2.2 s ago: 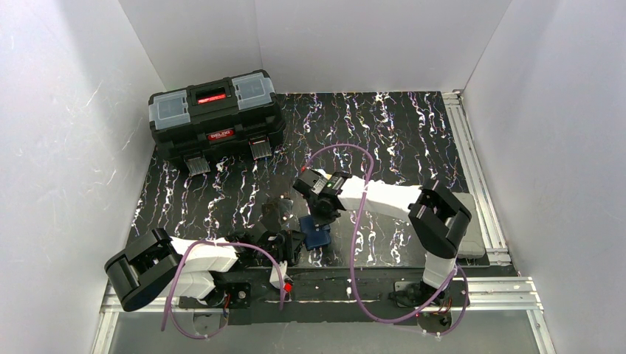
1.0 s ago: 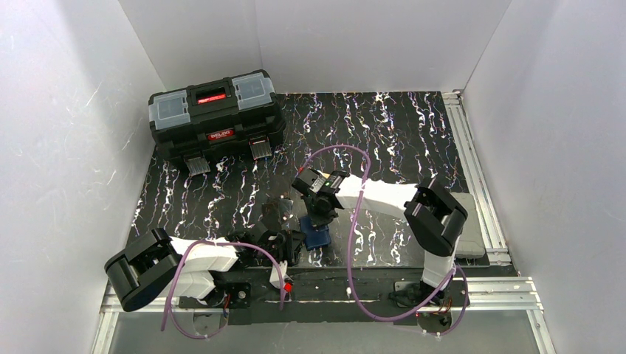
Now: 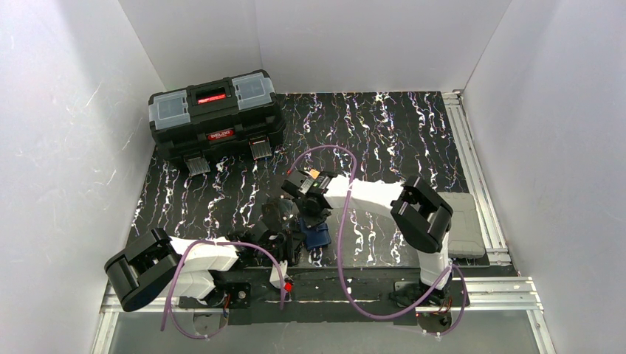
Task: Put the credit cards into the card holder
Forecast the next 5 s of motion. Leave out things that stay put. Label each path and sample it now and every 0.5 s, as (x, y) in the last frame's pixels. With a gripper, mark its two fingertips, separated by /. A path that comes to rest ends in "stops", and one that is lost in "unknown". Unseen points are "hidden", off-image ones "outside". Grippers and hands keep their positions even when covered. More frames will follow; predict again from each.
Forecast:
blue card holder: (315, 233) (315, 233) (315, 233) (315, 233) (324, 234) (337, 236) stops
left gripper: (305, 243)/(303, 234) (305, 243)/(303, 234) (305, 242)/(303, 233) (306, 229)/(299, 217) (275, 207)/(277, 190) (230, 188)/(246, 163) (237, 202)/(246, 183) (235, 195)/(241, 176) (233, 190)/(236, 170) (237, 193)/(237, 174) (243, 201)/(243, 183)
right gripper: (309, 226)/(316, 224) (311, 228)/(318, 226) (313, 230)/(319, 228) (315, 231)/(322, 229) (312, 230)/(322, 226) (303, 219)/(317, 212) (362, 189)/(377, 189) (392, 183)/(407, 187) (411, 180)/(426, 186) (409, 183)/(423, 189) (408, 191)/(423, 197)

